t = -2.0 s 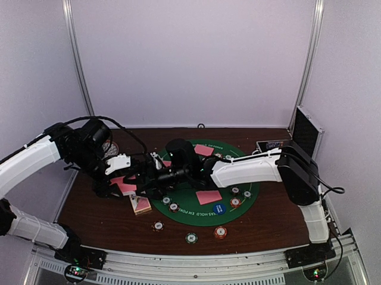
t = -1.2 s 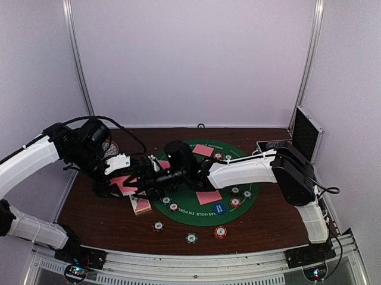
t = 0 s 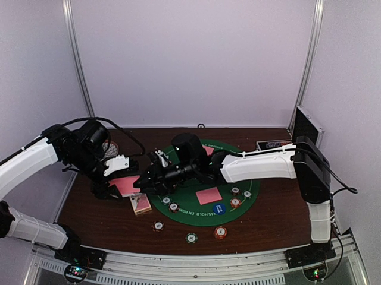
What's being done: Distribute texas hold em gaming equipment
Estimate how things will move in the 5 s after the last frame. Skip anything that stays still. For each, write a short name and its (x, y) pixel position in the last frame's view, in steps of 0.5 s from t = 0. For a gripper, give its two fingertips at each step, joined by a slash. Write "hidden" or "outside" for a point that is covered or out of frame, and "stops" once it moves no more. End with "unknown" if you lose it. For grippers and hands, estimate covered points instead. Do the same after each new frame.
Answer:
red-backed playing card: (126, 185) (131, 182) (148, 174) (160, 156) (158, 154) (159, 159) (161, 163) stops
robot's right gripper: (135, 185)/(139, 190) (137, 186)/(137, 187) (153, 176)/(153, 176) (169, 149)/(169, 149) (163, 159)/(163, 159) (167, 159)/(167, 159) (161, 156)/(172, 163) (163, 148)/(180, 157) (152, 176)/(169, 186) (133, 177)/(146, 189) (126, 181)/(137, 193)

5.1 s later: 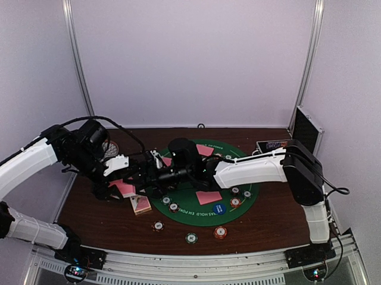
red-backed playing card: (121, 186) (123, 185) (125, 184) (128, 184) (131, 183) (135, 181) (177, 153) (199, 137) (201, 142) (201, 148) (201, 149)
robot's right gripper: (124, 181)/(135, 193) (119, 184)/(129, 196) (127, 185)/(136, 195) (134, 182)/(143, 192) (137, 183)/(141, 187) (143, 181)/(143, 181) (180, 153)/(180, 153) (205, 136)/(205, 136) (206, 144)/(207, 145) (207, 138)/(217, 145) (197, 147)/(212, 154)

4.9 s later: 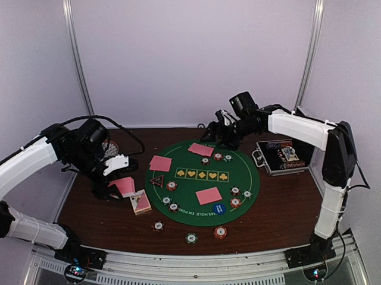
red-backed playing card: (121, 185) (121, 185) (121, 185) (121, 185) (121, 185) (122, 186) (127, 185) (129, 184) (130, 183) (165, 184) (198, 191)
robot's right gripper: (201, 140)/(216, 147) (168, 166)/(182, 177) (132, 180)/(144, 193) (124, 182)/(135, 195) (119, 184)/(129, 197) (118, 184)/(127, 197) (130, 184)/(137, 194) (136, 177)/(141, 185) (138, 182)/(139, 183) (170, 175)/(170, 175) (206, 191)/(206, 191)

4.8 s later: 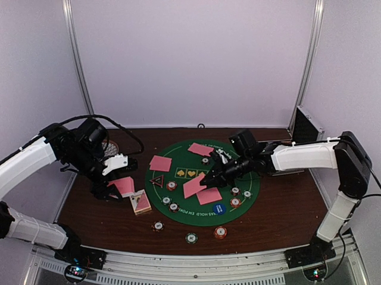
red-backed playing card: (195, 185) (204, 199) (206, 201) (207, 202) (207, 202) (207, 202) (210, 206) stops
red-backed playing card: (209, 196) (209, 196) (209, 196) (209, 196) (209, 196) (210, 197) (213, 202) (214, 205) stops
robot's right gripper: (200, 185)/(200, 185) (211, 195)/(211, 195) (212, 187)/(224, 187) (197, 185)/(207, 183) (197, 188)/(204, 186) (199, 191)/(204, 189) (202, 197)/(207, 196) (194, 193)/(209, 191) (144, 179)/(159, 187) (127, 180)/(138, 193) (117, 180)/(127, 194)

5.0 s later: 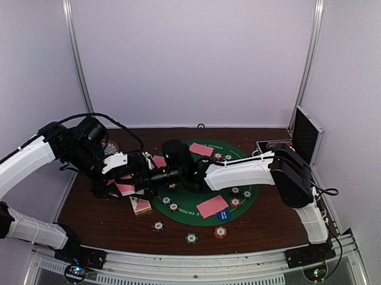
red-backed playing card: (121, 183) (123, 183) (126, 183) (127, 182) (126, 182) (132, 177) (163, 155) hidden hidden hidden hidden
robot's right gripper: (116, 181)/(126, 194) (118, 186)/(127, 198) (129, 182)/(136, 191) (136, 177)/(140, 183) (132, 179)/(134, 183) (137, 183)/(137, 183) (175, 154)/(175, 154) (198, 155)/(198, 155) (191, 154)/(191, 154) (189, 169)/(189, 164) (188, 183)/(191, 165)

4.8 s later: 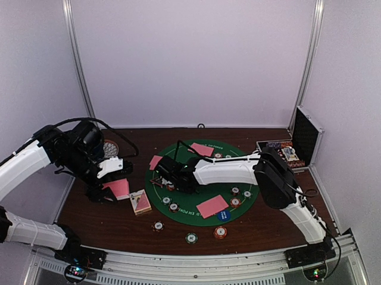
red-backed playing card: (116, 188) (116, 187) (116, 187) (116, 186) (116, 186) (116, 185) (116, 185) (117, 185) (119, 185) (124, 184) (130, 184)
robot's right gripper: (189, 181)/(190, 168) (188, 164)/(201, 143) (181, 146)/(204, 138) (155, 162)/(174, 170) (136, 180)/(152, 190) (128, 182)/(142, 193) (118, 181)/(132, 194) (109, 186)/(121, 198) (117, 186)/(127, 197) (123, 185)/(130, 193) (127, 184)/(133, 191)

